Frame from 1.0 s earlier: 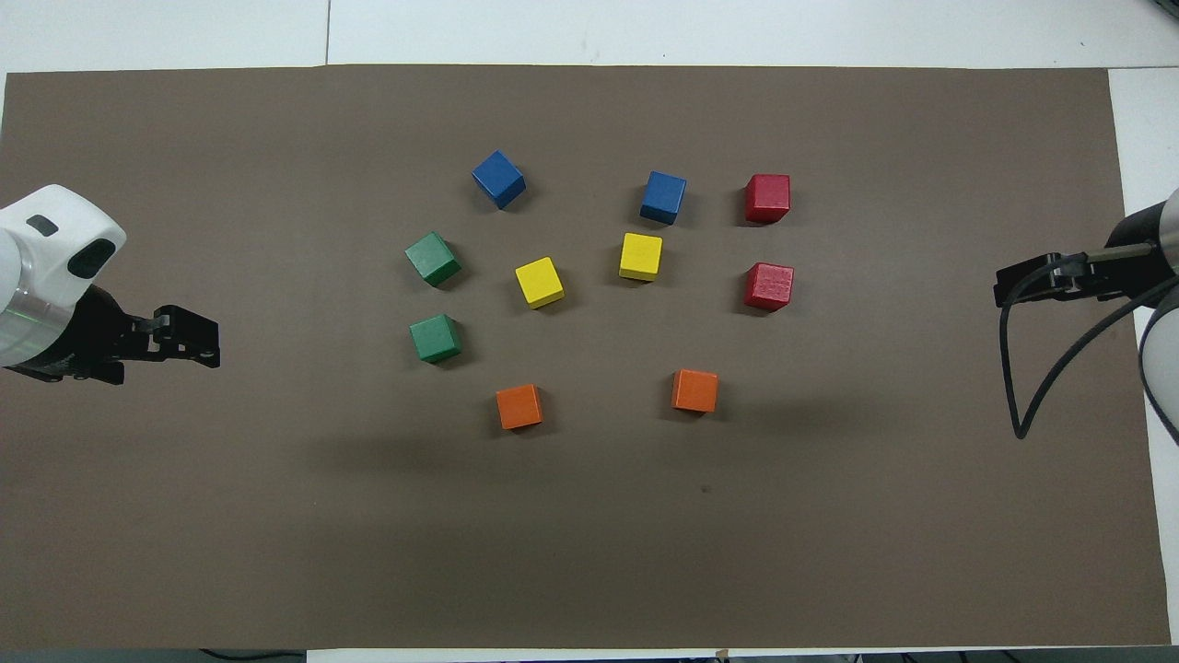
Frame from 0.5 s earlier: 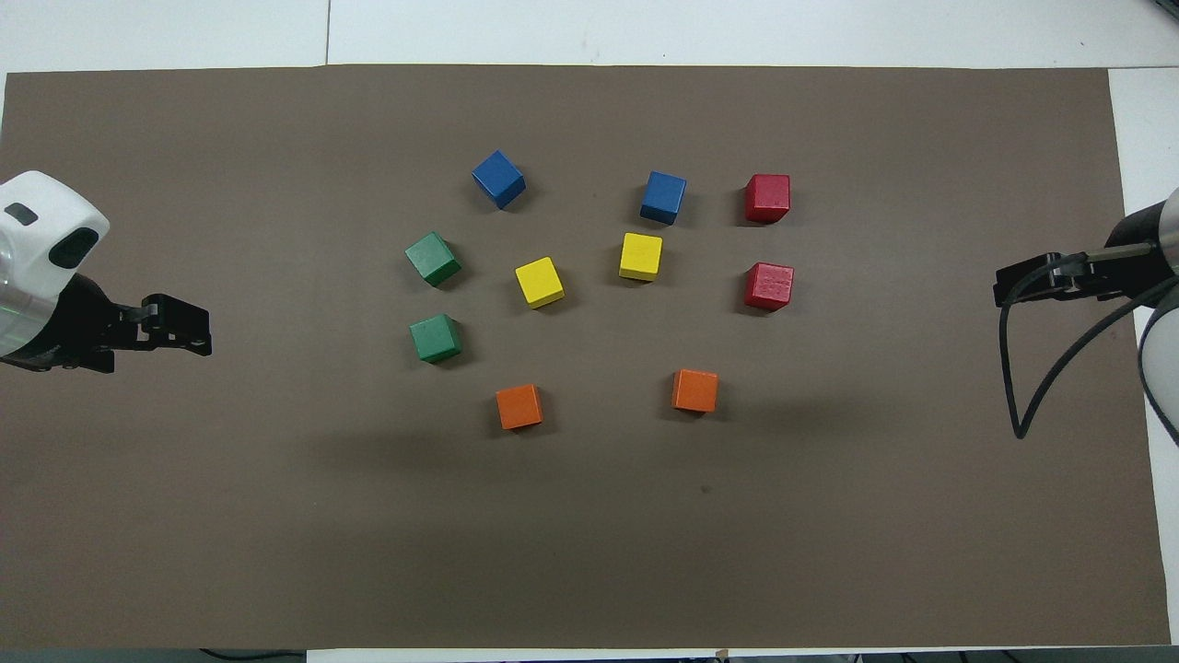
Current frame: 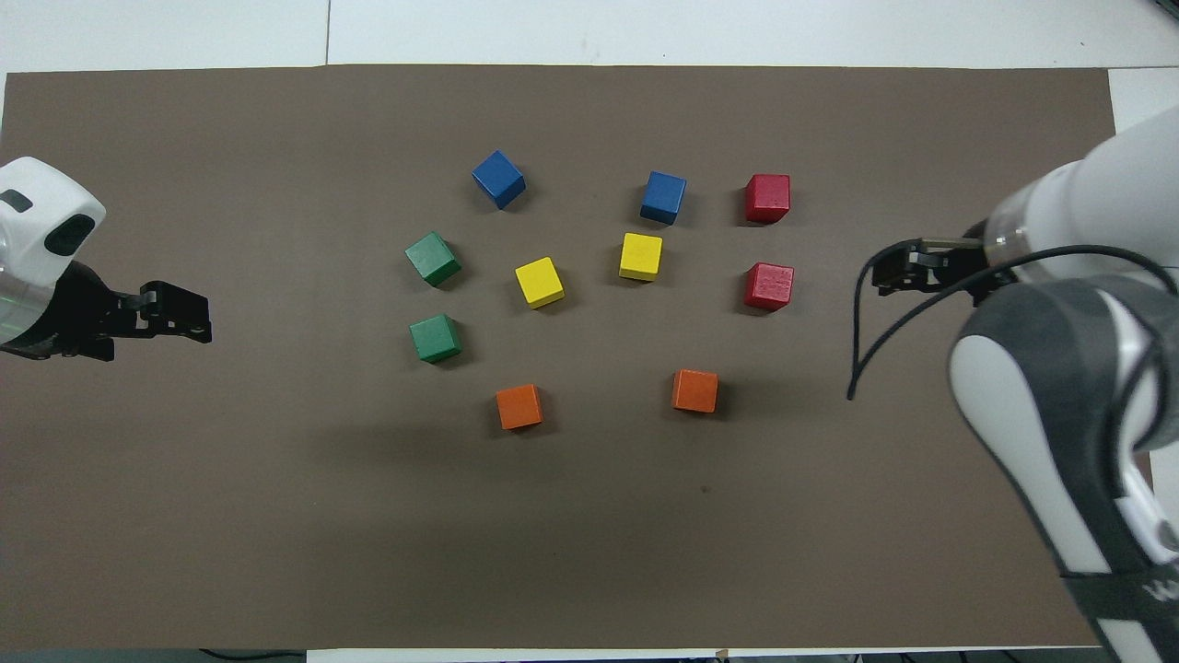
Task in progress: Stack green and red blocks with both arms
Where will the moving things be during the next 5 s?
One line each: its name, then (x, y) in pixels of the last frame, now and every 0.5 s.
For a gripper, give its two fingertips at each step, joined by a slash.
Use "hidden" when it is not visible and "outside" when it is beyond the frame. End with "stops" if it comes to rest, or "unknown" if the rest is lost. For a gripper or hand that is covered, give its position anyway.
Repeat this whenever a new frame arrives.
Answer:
green block: (435, 339) (435, 339) (435, 339) (435, 339) (435, 339) (300, 300) (251, 295) (252, 293) (252, 293) (252, 293) hidden
green block: (433, 258) (433, 258) (433, 258) (433, 258) (433, 258) (433, 258) (433, 258) (433, 258) (433, 258) (433, 258) (381, 259)
red block: (768, 285) (768, 285) (768, 285) (768, 285) (768, 285) (829, 295) (950, 295) (959, 296) (950, 292) (947, 291) hidden
robot's left gripper: (199, 328)/(107, 346) (277, 260)/(193, 285) (446, 296)/(379, 315) (459, 323)/(399, 349) (458, 333)/(420, 353) (306, 300)/(268, 307) (268, 298)/(231, 300) (271, 247)/(201, 256) (435, 203)/(379, 239) (452, 226)/(400, 261) (435, 257)/(404, 276)
robot's right gripper: (963, 294)/(876, 283) (832, 282)/(764, 265) (818, 283)/(753, 266) (804, 290)/(741, 276) (787, 293)/(751, 286) (845, 295)/(808, 292) (971, 297)/(932, 297) (978, 300)/(940, 303) (964, 299)/(927, 301) (993, 253)/(920, 258) (893, 224)/(819, 222)

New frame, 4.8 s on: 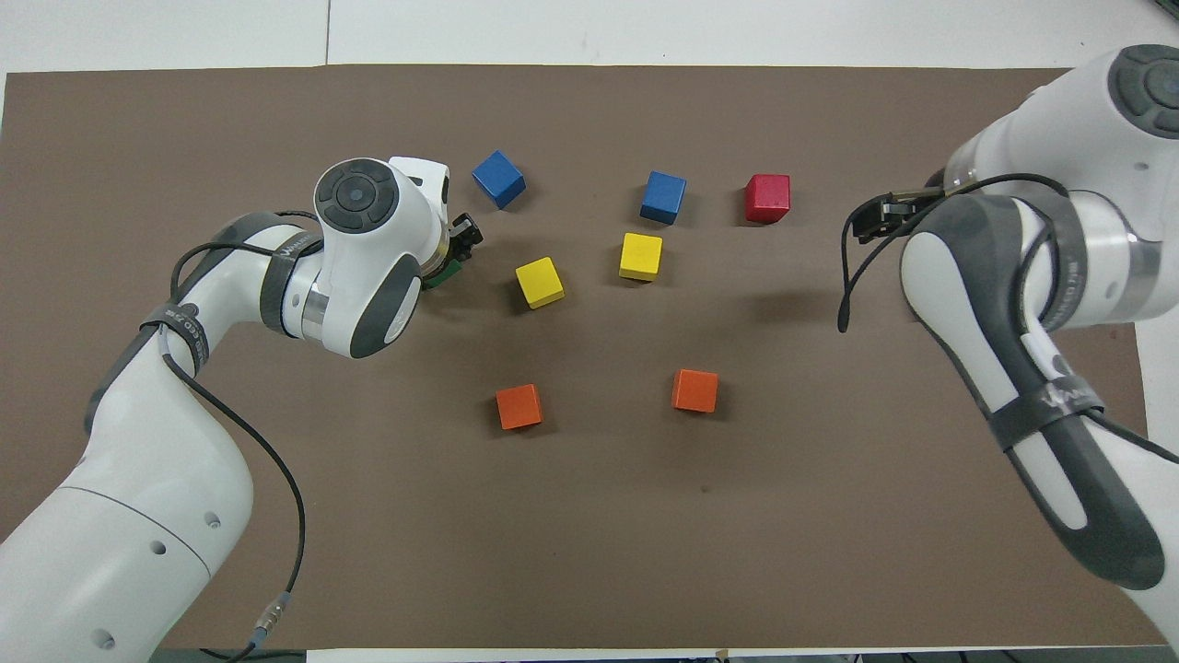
green block: (433, 258) (292, 260) (194, 278) (219, 280) (227, 282) stops
red block: (766, 197) (766, 197) hidden hidden hidden hidden (947, 267) (970, 287) stops
robot's left gripper: (461, 249)/(418, 280) (323, 258)/(283, 269) (221, 285)/(179, 285) (246, 285)/(206, 285) (255, 286)/(217, 287) (257, 290)/(219, 291) (256, 290)/(218, 292) (257, 279)/(189, 283) (173, 280)/(89, 285) (151, 332)/(59, 336) (162, 341)/(70, 344)
robot's right gripper: (939, 233)/(863, 234) (847, 197)/(778, 191) (809, 171)/(744, 165) (799, 188)/(737, 183) (778, 199)/(743, 196) (811, 197)/(774, 196) (960, 264)/(920, 269) (984, 284)/(945, 290) (980, 281)/(942, 287) (1000, 276)/(934, 286) (1083, 243)/(1000, 263)

